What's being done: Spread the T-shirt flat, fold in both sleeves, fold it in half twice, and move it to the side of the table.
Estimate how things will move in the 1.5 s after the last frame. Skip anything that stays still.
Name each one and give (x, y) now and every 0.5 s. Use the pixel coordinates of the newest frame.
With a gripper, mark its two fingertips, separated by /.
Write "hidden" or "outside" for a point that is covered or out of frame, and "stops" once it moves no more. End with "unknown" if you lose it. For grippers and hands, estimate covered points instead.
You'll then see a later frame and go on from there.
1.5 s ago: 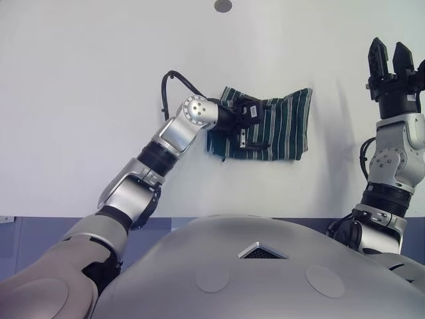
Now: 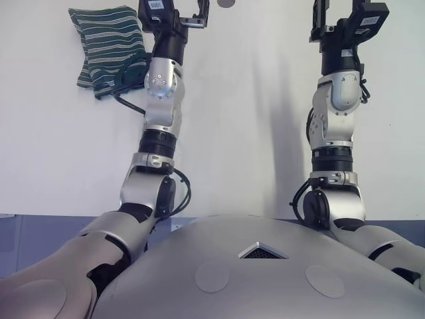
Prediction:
left gripper: outside outside (213, 0)/(247, 3) (195, 0)/(229, 0)

